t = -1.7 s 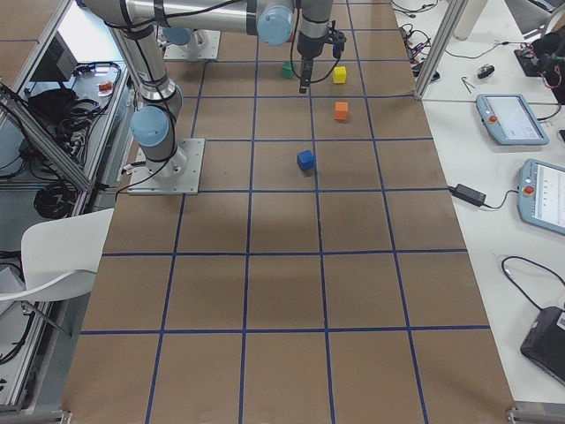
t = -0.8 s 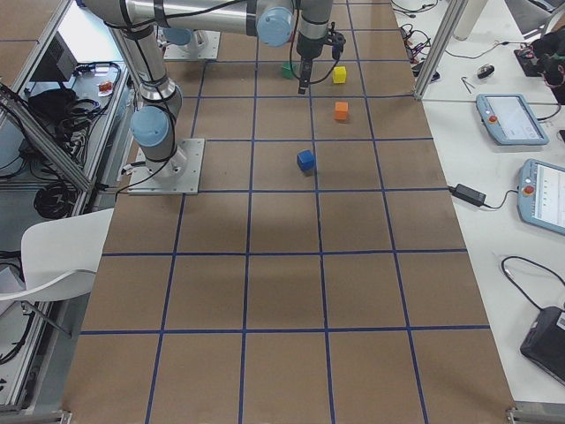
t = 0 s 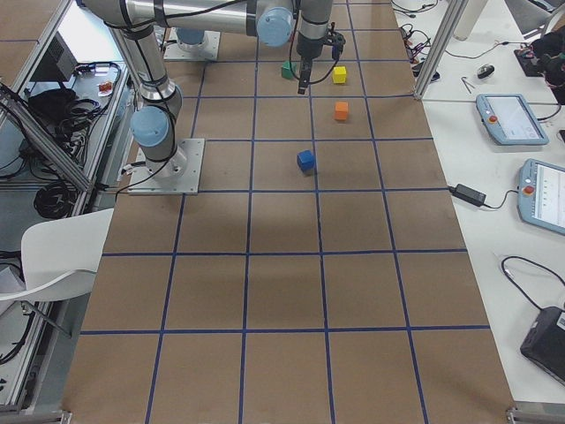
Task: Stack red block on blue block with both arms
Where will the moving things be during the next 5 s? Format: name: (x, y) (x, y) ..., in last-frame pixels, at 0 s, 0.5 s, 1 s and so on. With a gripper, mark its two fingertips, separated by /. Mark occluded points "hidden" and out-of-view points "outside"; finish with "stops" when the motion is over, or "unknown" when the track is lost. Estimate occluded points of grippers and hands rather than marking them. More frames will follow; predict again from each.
robot's left gripper: (295, 7)/(295, 18) (289, 21)/(289, 31) (287, 24)/(287, 34) (289, 31)/(290, 38) (297, 31)/(297, 36) (317, 34)/(316, 40) (320, 55)/(320, 61) (316, 79)/(316, 86) (314, 85)/(314, 93) (321, 68)/(322, 80) (318, 16)/(317, 27)

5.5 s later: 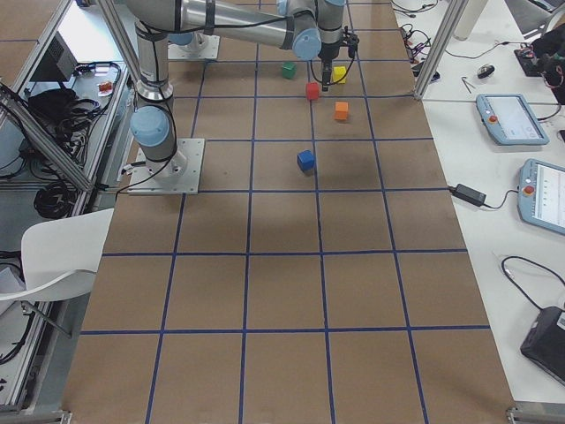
red block: (313, 91) (313, 91) (313, 91) (313, 91) (313, 90) (316, 88) (316, 97) (316, 112) (314, 126) (311, 140) (310, 143)
robot's right gripper: (325, 75)/(325, 91) (322, 75)/(322, 90) (315, 75)/(316, 90) (311, 79)/(313, 93) (312, 84)/(313, 97) (315, 85)/(315, 94) (321, 87)/(320, 96) (319, 102)/(321, 112) (312, 124)/(316, 135) (311, 135)/(315, 146) (310, 140)/(314, 151)

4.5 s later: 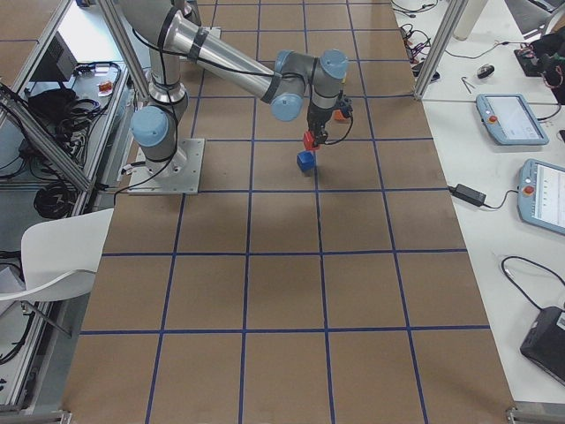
red block: (311, 140) (310, 143) (310, 145) (310, 147) (309, 149) stops
robot's right gripper: (311, 135)/(315, 146) (310, 140)/(314, 151) (311, 142)/(315, 152) (310, 142)/(314, 153) (307, 148)/(310, 158) (308, 147)/(311, 157) (307, 146)/(310, 157) (307, 145)/(310, 158) (307, 138)/(312, 156) (306, 112)/(308, 132) (302, 75)/(300, 93)

